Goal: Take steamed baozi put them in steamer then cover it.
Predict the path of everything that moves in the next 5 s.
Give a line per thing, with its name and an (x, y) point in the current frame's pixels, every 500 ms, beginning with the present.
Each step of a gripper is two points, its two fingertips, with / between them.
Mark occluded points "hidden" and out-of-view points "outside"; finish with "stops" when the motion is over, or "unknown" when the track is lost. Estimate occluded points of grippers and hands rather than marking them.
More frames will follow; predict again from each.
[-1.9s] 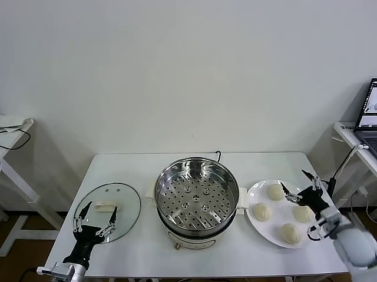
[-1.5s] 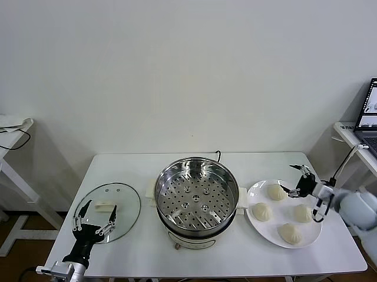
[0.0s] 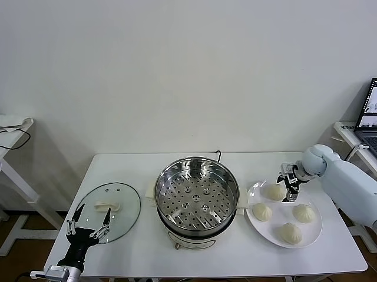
white baozi: (276, 192) (276, 192) (276, 191) (274, 175) (245, 157) (218, 158) (199, 165) (195, 173) (195, 178) stops
robot's left gripper: (83, 204)/(110, 208) (83, 204)/(110, 208) (84, 204)/(111, 208) (84, 204)/(111, 208) (80, 204)/(107, 209) (74, 204)/(102, 208) (70, 205)/(98, 209) (68, 206)/(96, 209) (68, 206)/(96, 209) (71, 206)/(99, 210) (76, 205)/(104, 210)
robot's right gripper: (280, 182)/(284, 201) (278, 184)/(282, 200) (279, 184)/(283, 198) (271, 166)/(280, 180) (233, 147)/(250, 156) (204, 154)/(222, 157) (192, 165)/(209, 167) (191, 173)/(207, 175) (189, 173)/(211, 177) (211, 157)/(234, 167) (260, 165)/(276, 185)

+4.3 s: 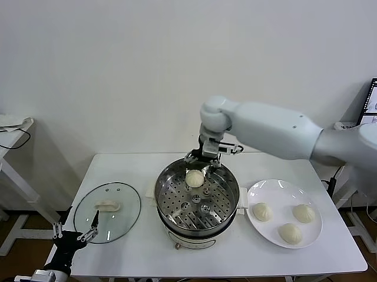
white baozi: (262, 211) (262, 211) (262, 211) (262, 211) (262, 211) (262, 211) (262, 211) (263, 210) (268, 201) (261, 184) (231, 176)
robot's left gripper: (70, 206)/(98, 210) (74, 206)/(102, 210) (78, 204)/(106, 209) (80, 205)/(108, 210) (80, 206)/(108, 210) (81, 206)/(108, 211) (80, 206)/(108, 211) (81, 206)/(108, 211) (81, 205)/(109, 210) (81, 202)/(109, 208) (77, 199)/(106, 204)
robot's right gripper: (196, 164)/(219, 170) (243, 157)/(263, 174) (271, 180)/(283, 201) (270, 192)/(278, 213) (266, 198)/(272, 219) (264, 200)/(271, 221) (262, 201)/(268, 220) (263, 201)/(269, 219) (271, 191)/(277, 210) (262, 169)/(268, 190) (227, 165)/(233, 187)

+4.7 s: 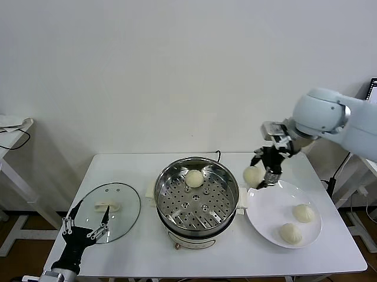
white baozi: (254, 176) (215, 176) (188, 182) (176, 190) (172, 196) stops
robot's left gripper: (80, 201)/(108, 206) (75, 199)/(105, 204) (71, 199)/(100, 204) (67, 200)/(97, 204) (65, 200)/(95, 204) (67, 200)/(97, 205) (68, 200)/(98, 205) (74, 200)/(103, 205) (74, 201)/(104, 206) stops
robot's right gripper: (250, 165)/(256, 187) (213, 166)/(218, 187) (185, 172)/(190, 192) (179, 180)/(183, 199) (177, 182)/(182, 203) (206, 170)/(211, 192) (264, 182)/(271, 205) (294, 202)/(305, 226) (295, 216)/(307, 239) (290, 220)/(302, 243) (288, 224)/(299, 244)

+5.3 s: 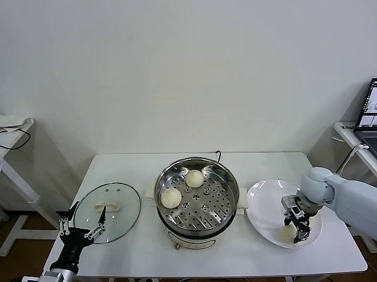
white baozi: (290, 233) (290, 215) (271, 196) (241, 177) (213, 166) (201, 190) (198, 209) (200, 217) stops
robot's left gripper: (76, 202)/(105, 206) (77, 200)/(105, 205) (78, 197)/(107, 203) (76, 196)/(105, 201) (71, 196)/(100, 201) (66, 198)/(96, 202) (65, 199)/(94, 203) (64, 199)/(94, 203) (65, 200)/(95, 204) (69, 198)/(99, 203) (79, 198)/(108, 203)
robot's right gripper: (289, 225)/(298, 242) (290, 211)/(298, 228) (273, 169)/(284, 185) (235, 148)/(253, 159) (206, 166)/(225, 169) (193, 191)/(213, 191) (194, 210)/(214, 210) (194, 216)/(216, 216) (202, 197)/(228, 202) (246, 177)/(267, 195) (289, 187)/(304, 209)

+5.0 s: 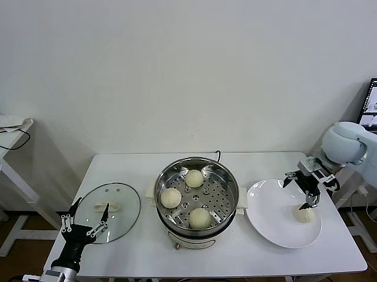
white baozi: (303, 213) (303, 213) (303, 213) (303, 213) (303, 213) (303, 213) (304, 207) (277, 195) (250, 183) (227, 175) (220, 183)
robot's left gripper: (79, 198)/(108, 203) (80, 198)/(109, 204) (80, 198)/(109, 204) (80, 199)/(108, 205) (79, 199)/(108, 205) (80, 199)/(108, 204) (80, 198)/(109, 204) (79, 196)/(108, 202) (76, 192)/(106, 198) (71, 192)/(101, 197) (68, 192)/(98, 197)
robot's right gripper: (289, 187)/(304, 209) (299, 192)/(311, 213) (302, 197)/(313, 218) (302, 200)/(312, 221) (302, 203)/(313, 223) (303, 205)/(312, 222) (304, 199)/(312, 216) (287, 176)/(295, 194) (254, 159)/(263, 177) (223, 167)/(233, 184) (217, 177)/(227, 193)

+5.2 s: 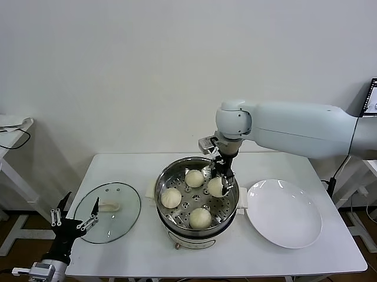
white baozi: (217, 187) (217, 191) (219, 194) stops
robot's left gripper: (68, 192)/(98, 198) (67, 193)/(97, 198) (67, 193)/(97, 198) (69, 193)/(99, 199) (67, 189)/(98, 194) (63, 182)/(94, 186) (63, 179)/(94, 184) (71, 184)/(101, 189) (79, 193)/(103, 203) (91, 204)/(103, 217) (97, 203)/(105, 217)
robot's right gripper: (218, 178)/(227, 193) (216, 182)/(227, 197) (217, 181)/(230, 199) (221, 170)/(233, 190) (228, 151)/(233, 174) (240, 118)/(229, 138) (267, 117)/(245, 128) (294, 149)/(268, 150) (310, 167)/(284, 162) (311, 173)/(285, 168) (310, 175)/(285, 170)

